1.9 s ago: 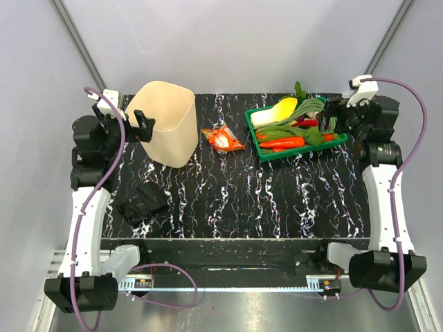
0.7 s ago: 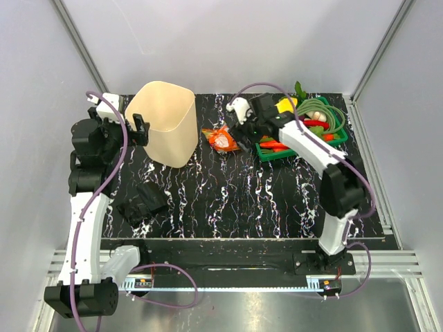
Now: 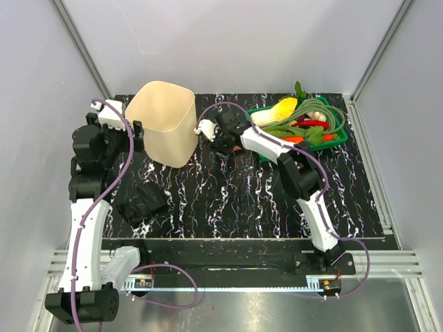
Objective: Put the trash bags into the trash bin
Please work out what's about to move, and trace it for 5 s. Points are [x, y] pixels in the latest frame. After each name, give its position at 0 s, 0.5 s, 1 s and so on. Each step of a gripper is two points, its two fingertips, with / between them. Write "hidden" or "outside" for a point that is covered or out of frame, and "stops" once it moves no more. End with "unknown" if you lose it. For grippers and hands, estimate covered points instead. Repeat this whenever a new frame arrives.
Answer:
orange snack packet: [223, 139] hidden [226, 123] stops
black trash bag roll: [152, 197] [152, 197] [152, 197] [152, 197] [152, 197] [152, 197] [159, 199] [194, 196] [230, 192] [267, 189] [267, 189]
black trash bag sheet: [136, 209] [136, 209] [136, 209] [136, 209] [136, 209] [136, 209] [147, 206] [177, 201] [208, 196] [239, 190] [241, 190]
left gripper: [135, 122]/[143, 131] [136, 134]/[141, 145] [143, 186]/[154, 184] [148, 201]/[162, 192] [147, 204]/[163, 193] [147, 203]/[162, 195] [161, 201]/[168, 196] [182, 201]/[193, 186] [204, 200]/[220, 177] [225, 199]/[246, 167] [228, 197]/[242, 180]
right gripper: [224, 158]/[212, 147] [225, 144]/[214, 135] [227, 142]/[214, 128] [242, 157]/[227, 138] [256, 172]/[240, 153] [263, 172]/[245, 151] [275, 166]/[261, 144] [279, 169]/[266, 147] [282, 172]/[271, 151] [284, 176]/[275, 156] [275, 176]/[267, 156]

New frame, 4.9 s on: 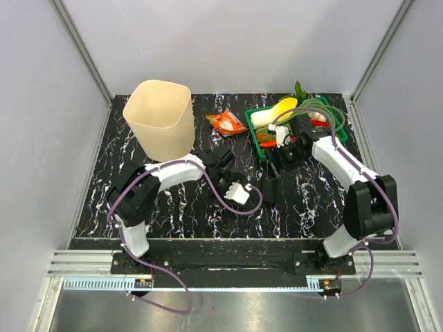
black trash bag roll: [267, 189] [267, 189] [265, 189] [266, 190] [289, 196] [303, 199] [303, 199] [301, 198] [296, 194] [291, 192] [288, 192]
black trash bag sheet: [241, 190] [246, 190] [248, 191] [252, 186] [263, 186] [260, 189] [259, 190] [258, 190] [250, 189] [236, 191] [232, 192]
left gripper: [227, 197]/[242, 179] [235, 195]/[243, 185] [238, 187]/[242, 183] [239, 176]/[242, 173] [235, 169]/[238, 165] [221, 174]/[225, 170] [220, 175]/[223, 171] [215, 178]/[218, 174] [202, 180]/[205, 176] [184, 187]/[186, 183] [178, 190]/[181, 185]
right gripper: [276, 176]/[267, 156] [272, 181]/[264, 160] [269, 184]/[260, 166] [271, 182]/[262, 166] [280, 184]/[269, 169] [291, 187]/[280, 167] [299, 197]/[288, 179] [297, 198]/[287, 181] [295, 195]/[286, 179] [292, 192]/[284, 175] [288, 192]/[283, 175]

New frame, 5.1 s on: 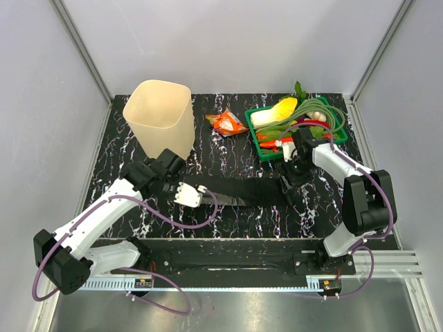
black trash bag roll: [287, 192] [286, 191] [284, 190] [278, 190] [278, 190] [278, 188] [276, 185] [279, 175] [278, 163] stops
black trash bag sheet: [231, 192] [229, 190] [222, 188] [217, 189] [217, 190] [216, 191] [219, 200] [215, 202] [216, 197] [215, 198] [213, 199]
left gripper: [178, 190]/[181, 185] [174, 188]/[177, 184] [165, 185]/[168, 181] [159, 187]/[162, 183] [159, 187]/[162, 183] [156, 195]/[159, 191] [165, 208]/[179, 190] [186, 185]/[202, 159] [225, 172]/[243, 154] [232, 168]/[244, 157] [236, 165]/[241, 161]
right gripper: [287, 192]/[282, 176] [283, 192]/[275, 176] [286, 188]/[279, 174] [285, 185]/[278, 171] [278, 190]/[270, 178] [278, 188]/[271, 178] [277, 184]/[272, 177] [282, 174]/[277, 169] [280, 164]/[277, 158] [281, 165]/[277, 159] [282, 167]/[278, 161]

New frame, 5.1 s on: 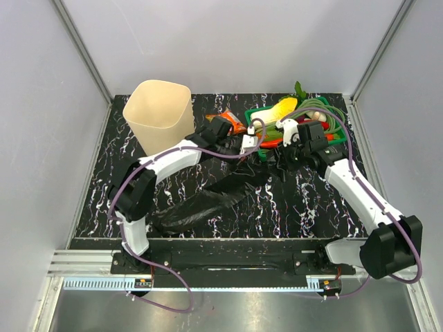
black trash bag roll: [280, 166] [294, 174] [310, 179] [329, 181] [337, 182] [337, 183] [337, 183] [337, 183] hidden [337, 183] [337, 183]
black trash bag sheet: [213, 199] [209, 202] [207, 203] [207, 203] [208, 202] [210, 200] [213, 199] [214, 199] [221, 197] [244, 193] [247, 193]
left gripper: [237, 165]/[241, 162] [230, 169]/[234, 167] [227, 172]/[231, 170] [227, 172]/[232, 170] [230, 169]/[234, 167] [237, 165]/[241, 164] [244, 164]/[248, 163] [243, 165]/[249, 162] [233, 169]/[249, 159] [199, 183]/[216, 162] [188, 201]/[206, 179]
right gripper: [282, 168]/[278, 162] [295, 176]/[292, 170] [311, 181]/[307, 176] [330, 183]/[326, 178] [335, 176]/[331, 162] [321, 168]/[314, 150] [295, 174]/[279, 166] [285, 183]/[269, 177] [288, 181]/[281, 176] [307, 177]/[302, 174] [310, 178]/[305, 174]

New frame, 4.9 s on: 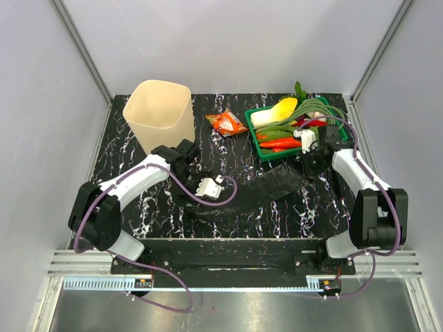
black trash bag sheet: [247, 193] [247, 193] [247, 193] [249, 192] [261, 186] [268, 175] [270, 170] stops
left gripper: [188, 200]/[207, 178] [186, 206]/[203, 190] [188, 209]/[201, 199] [195, 204]/[199, 201] [210, 176]/[214, 173] [226, 152]/[230, 149] [235, 140]/[238, 137] [237, 143]/[241, 140] stops
right gripper: [310, 178]/[305, 174] [311, 178]/[306, 174] [311, 178]/[306, 174] [309, 175]/[304, 169] [301, 160]/[291, 146] [286, 164]/[268, 159] [273, 157]/[253, 156] [263, 152]/[248, 150] [257, 148]/[249, 147] [254, 148]/[250, 146] [258, 150]/[255, 148]

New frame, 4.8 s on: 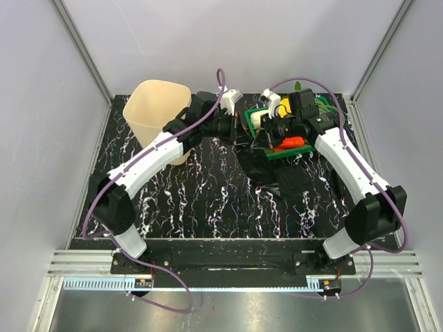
left gripper: [237, 146]/[242, 143] [237, 145]/[242, 143] [237, 143]/[241, 141] [238, 140]/[242, 138] [239, 141]/[243, 139] [241, 143]/[245, 141] [244, 144]/[248, 142] [235, 138]/[239, 136] [218, 143]/[240, 140] [233, 152]/[251, 145] [241, 155]/[259, 149]
right gripper: [255, 148]/[251, 146] [263, 152]/[259, 150] [273, 159]/[266, 156] [279, 163]/[264, 160] [272, 155]/[255, 152] [261, 150]/[251, 148] [256, 148]/[252, 146] [267, 150]/[264, 147] [276, 154]/[272, 151] stops

